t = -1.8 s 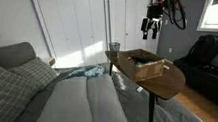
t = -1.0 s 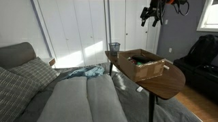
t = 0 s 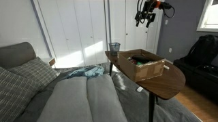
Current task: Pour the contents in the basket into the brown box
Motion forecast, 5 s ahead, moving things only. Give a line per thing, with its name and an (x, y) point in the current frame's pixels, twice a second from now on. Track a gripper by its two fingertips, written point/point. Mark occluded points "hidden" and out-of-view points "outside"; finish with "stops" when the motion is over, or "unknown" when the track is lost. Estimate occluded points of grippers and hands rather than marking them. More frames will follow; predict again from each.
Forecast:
black mesh basket: (114, 49) (114, 49) (114, 49) (114, 49) (114, 49) (114, 49) (114, 49) (115, 49) (115, 47) (114, 42) (126, 31)
blue pen: (114, 48) (114, 48) (114, 48) (114, 48) (114, 48) (114, 48) (114, 48) (115, 48) (114, 46) (114, 41) (125, 30)
gripper: (147, 27)/(137, 27) (142, 32)/(133, 31) (140, 35)/(133, 35) (140, 35)/(133, 35) (139, 35)/(131, 35) (129, 40)/(122, 40) (124, 43)/(118, 43) (122, 45)/(119, 45) (121, 45)/(121, 45) (118, 38)/(118, 38) (131, 24)/(131, 24)

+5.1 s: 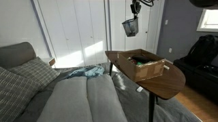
black mesh basket: (131, 27) (135, 27) (135, 27) (138, 26) (142, 21) (145, 24) (149, 27) (150, 33) (149, 39) hidden hidden
blue pen: (130, 27) (134, 27) (134, 27) (137, 26) (141, 21) (144, 24) (147, 27) (146, 36) (144, 43) (142, 39) (140, 35)
gripper: (136, 20)/(135, 20) (140, 18)/(140, 18) (140, 18)/(140, 18) (142, 18)/(142, 18) (147, 11)/(146, 11) (148, 12)/(148, 13) (148, 17)/(148, 17) (149, 20)/(148, 20) (145, 33)/(145, 33) (158, 22)/(159, 21) (149, 12)/(150, 12)

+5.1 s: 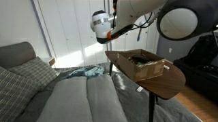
black mesh basket: hidden hidden hidden hidden hidden hidden hidden (160, 21) (149, 25) (137, 29) (127, 32)
blue pen: (139, 34) (132, 56) stops
gripper: (145, 11)/(145, 10) (136, 4)/(136, 4) outside outside outside outside outside (156, 12)/(156, 12) (149, 17)/(149, 18) (139, 23)/(138, 24) (129, 26)/(128, 26)

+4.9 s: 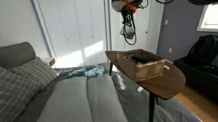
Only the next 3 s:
black mesh basket: (127, 32) (124, 34) (127, 36) (124, 38) (121, 41) (119, 44) (117, 46)
gripper: (130, 25)/(130, 25) (125, 28)/(125, 28) (132, 31)/(132, 31) (134, 32)/(133, 32) (123, 39)/(122, 39) (128, 40)/(127, 40) (123, 43)/(122, 42)

